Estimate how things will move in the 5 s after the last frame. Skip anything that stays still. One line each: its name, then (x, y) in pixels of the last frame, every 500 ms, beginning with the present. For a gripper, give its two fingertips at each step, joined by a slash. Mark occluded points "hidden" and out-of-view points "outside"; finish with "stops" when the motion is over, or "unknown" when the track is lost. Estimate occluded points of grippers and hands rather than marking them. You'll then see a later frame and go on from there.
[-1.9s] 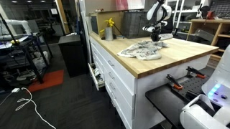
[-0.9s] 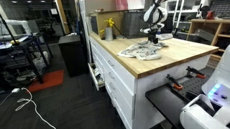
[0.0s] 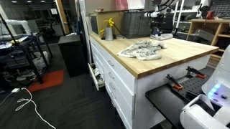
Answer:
gripper: (159, 36)/(152, 34) (160, 30)/(149, 29) (160, 36)/(147, 36) (157, 48)/(145, 48) (158, 58)/(150, 58) (154, 58)/(152, 58) (154, 60)/(153, 60) (152, 60)/(151, 60) (156, 56)/(150, 57) (165, 36)/(151, 37) (168, 24)/(155, 23)

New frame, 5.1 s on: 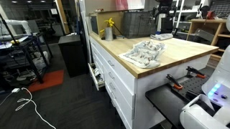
gripper: (167, 24)/(155, 23) (160, 29)/(153, 28) (158, 36)/(148, 34) (164, 40)/(156, 37) (162, 41)/(153, 39) (164, 42)/(156, 40) (164, 44)/(160, 42) (162, 42)/(161, 42) (161, 44)/(161, 44) (162, 44)/(162, 44) (164, 44)/(164, 43)

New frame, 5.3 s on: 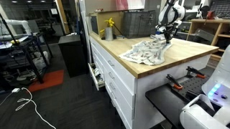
white patterned towel: (146, 52) (149, 51) (151, 51) stops
gripper: (168, 43)/(168, 43) (174, 43)/(174, 43) (177, 43)/(176, 43) (181, 42)/(178, 39) (182, 25)/(175, 22) (174, 18)/(163, 17) (167, 32)/(156, 31) (170, 43)/(158, 43) (172, 48)/(163, 49) (169, 49)/(168, 49) (166, 50)/(166, 50)

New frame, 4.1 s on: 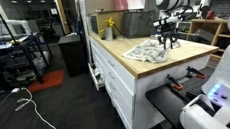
white patterned towel: (151, 51) (151, 51) (151, 51) (151, 51) (151, 51) (151, 51) (152, 51) (155, 52) (157, 53) stops
gripper: (172, 49)/(165, 49) (168, 49)/(168, 49) (165, 51)/(165, 51) (162, 54)/(162, 55) (161, 58)/(161, 58) (161, 58)/(161, 58) (164, 59)/(164, 59) (171, 60)/(171, 60) (176, 63)/(176, 63) (176, 55)/(176, 55) (169, 41)/(169, 41)

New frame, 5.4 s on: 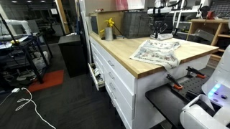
white patterned towel: (157, 53) (157, 53) (157, 53) (157, 53) (157, 53) (157, 53) (155, 53) (153, 52) (152, 52) stops
gripper: (156, 38)/(156, 38) (148, 43)/(148, 43) (144, 47)/(144, 47) (139, 53)/(139, 53) (135, 54)/(135, 54) (134, 55)/(134, 55) (129, 55)/(129, 55) (125, 52)/(125, 52) (122, 52)/(122, 52) (117, 51)/(117, 51) (121, 43)/(121, 43)

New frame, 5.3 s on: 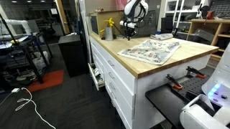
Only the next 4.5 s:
gripper: (129, 40)/(129, 40) (142, 41)/(142, 41) (147, 41)/(147, 41) (147, 42)/(147, 42) (146, 41)/(146, 41) (145, 41)/(145, 41) (146, 41)/(145, 40) (152, 35)/(147, 33) (157, 23)/(148, 22) (161, 21)/(150, 22)

